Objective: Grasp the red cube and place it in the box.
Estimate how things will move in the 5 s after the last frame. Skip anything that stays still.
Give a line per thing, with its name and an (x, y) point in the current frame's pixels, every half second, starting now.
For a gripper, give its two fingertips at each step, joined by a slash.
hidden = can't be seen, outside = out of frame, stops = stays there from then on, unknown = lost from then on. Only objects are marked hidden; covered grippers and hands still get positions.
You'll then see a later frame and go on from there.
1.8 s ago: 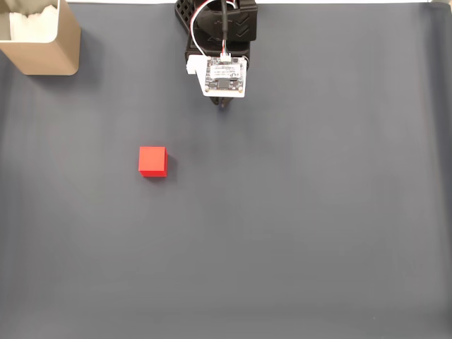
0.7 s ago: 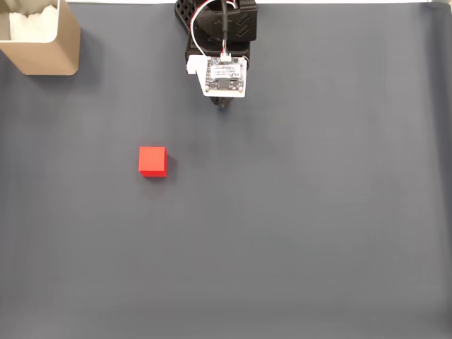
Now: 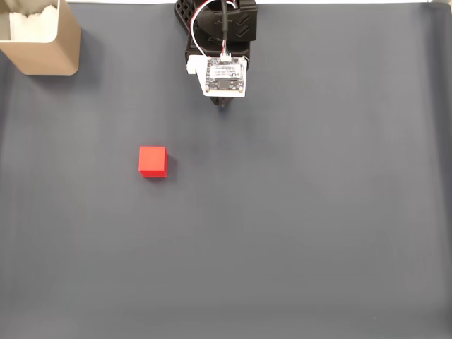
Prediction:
gripper: (226, 99)/(226, 99) (226, 99)/(226, 99) (227, 107)/(227, 107) (231, 109)/(231, 109) (231, 110)/(231, 110) (189, 111)/(189, 111) (150, 105)/(150, 105) (136, 110)/(137, 109) (128, 130)/(132, 120) (124, 141)/(130, 122) (130, 140)/(136, 117)

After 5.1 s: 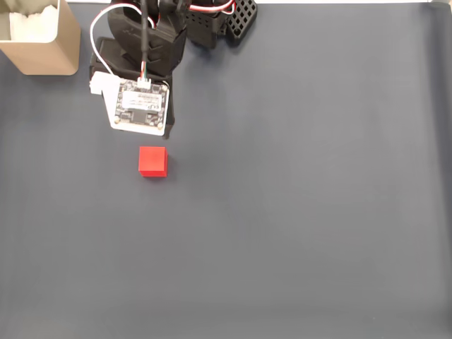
gripper: (130, 141)/(137, 115) (139, 150)/(149, 113) (139, 158)/(149, 118) (143, 158)/(152, 117) (142, 163)/(154, 122) (139, 167)/(151, 127) (141, 165)/(155, 125) (145, 165)/(159, 124) (146, 166)/(160, 125) (145, 171)/(159, 130) (146, 175)/(152, 158)

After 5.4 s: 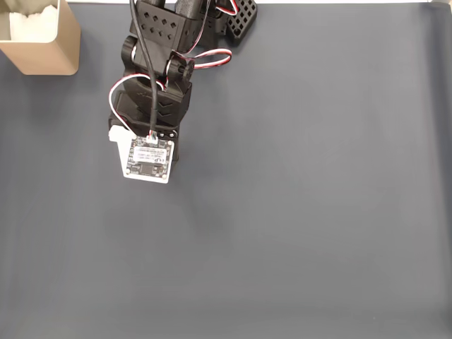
red cube: hidden (154, 139) (127, 121) (95, 96) (71, 72) (52, 50) (37, 26) (25, 16) (19, 8) (20, 4) (22, 4)
gripper: (149, 172)/(153, 157) (149, 158)/(156, 142) (118, 137)/(132, 124) (68, 111)/(88, 101) (31, 86)/(54, 81) (9, 62)/(34, 60) outside/(6, 38) outside outside outside outside

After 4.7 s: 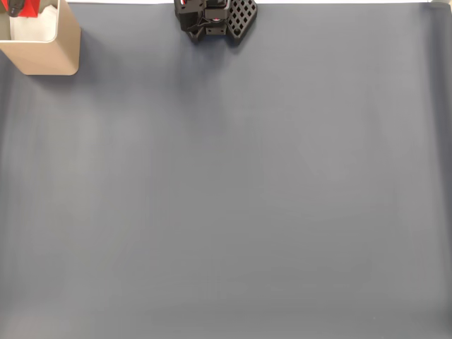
red cube: (20, 4) (23, 4) (40, 36) (40, 36) (40, 36) (40, 36) hidden (40, 36) stops
gripper: outside outside outside/(59, 28) outside/(60, 30) outside/(23, 30) outside (8, 110)/(8, 110) (126, 158)/(126, 158) (208, 153)/(208, 153) (234, 140)/(234, 140) (230, 128)/(230, 128)

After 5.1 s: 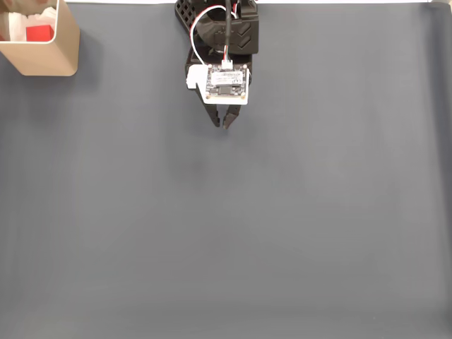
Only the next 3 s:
gripper: (230, 126)/(230, 126) (238, 120)/(238, 120) (236, 108)/(236, 108) (229, 100)/(229, 100) stops

